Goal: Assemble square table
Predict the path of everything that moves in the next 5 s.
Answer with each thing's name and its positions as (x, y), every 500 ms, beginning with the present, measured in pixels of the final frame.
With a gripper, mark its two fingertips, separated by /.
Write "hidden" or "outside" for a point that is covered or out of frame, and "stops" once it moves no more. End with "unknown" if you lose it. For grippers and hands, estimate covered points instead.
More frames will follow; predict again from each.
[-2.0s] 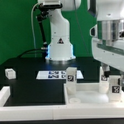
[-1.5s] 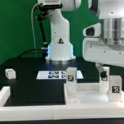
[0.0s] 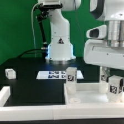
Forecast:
gripper: (112, 83)/(123, 85) (113, 83)/(118, 86) (117, 83)/(118, 86) (110, 84)/outside (104, 86)/outside (110, 87)/(122, 88) (108, 86)/(116, 89) (111, 85)/(112, 88) (108, 84)/(119, 89) (104, 85)/outside (110, 85)/outside

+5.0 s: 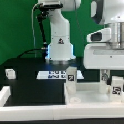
white table leg with tags: (117, 90) (116, 90) (116, 90) (115, 90) (112, 90) stops
gripper: (110, 85)/outside (112, 85)/(122, 87) (116, 86)/(121, 89) (118, 86)/(119, 89) (116, 84)/(116, 90) (97, 62)/(98, 65) (96, 60)/(97, 62) (76, 55)/(80, 56) (58, 56)/(68, 56) (44, 60)/(59, 59) (34, 65)/(52, 64)

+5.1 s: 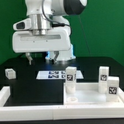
gripper: (34, 65)/(52, 64) (24, 72)/(41, 71) (23, 74)/(38, 71) (9, 75)/(24, 72) (14, 77)/(29, 74) (9, 74)/(24, 70) (7, 75)/(22, 71) outside/(15, 68) (4, 72)/(19, 70) (5, 75)/(19, 73) (7, 75)/(17, 73)

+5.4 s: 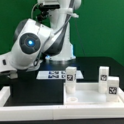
white table leg with tags: (12, 73) (15, 65) (16, 59) (15, 59) (16, 45) (22, 48) (39, 49) (46, 46) (50, 54) (62, 68) (55, 67)
gripper: (9, 74)/(15, 73) (10, 69)/(17, 68) (10, 58)/(17, 57) (11, 57)/(19, 56) (12, 42)/(21, 42) (14, 45)/(23, 45) (40, 45)/(50, 45) (41, 41)/(51, 41) (40, 54)/(50, 54) (55, 64)/(65, 63) (56, 65)/(66, 64)

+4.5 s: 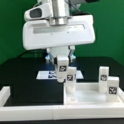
white table leg with tags: (62, 68) (55, 67) (50, 68) (54, 74) (74, 74) (68, 77) (70, 79) (73, 83) (73, 84) (73, 84) (73, 86)
gripper: (55, 64)/(65, 63) (56, 65)/(66, 64) (44, 59)/(55, 60) (45, 67)/(56, 68) (68, 67)/(78, 67) (66, 69)/(76, 69) (62, 73)/(72, 72) (68, 77)/(78, 76) (66, 79)/(77, 78) (68, 79)/(78, 78) (67, 82)/(77, 81)

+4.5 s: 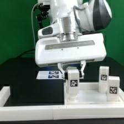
white table leg with tags: (73, 84) (73, 86) (73, 87) (73, 88) (73, 88) (73, 88) (74, 89) (75, 89) (74, 89) (73, 89) (75, 89)
gripper: (68, 79)/(78, 78) (67, 82)/(77, 81) (63, 84)/(81, 83) (61, 85)/(84, 83) (60, 80)/(83, 77) (64, 80)/(87, 75) (70, 82)/(92, 76) (63, 83)/(86, 79) (61, 87)/(81, 84) (67, 86)/(77, 85) (71, 86)/(76, 87)

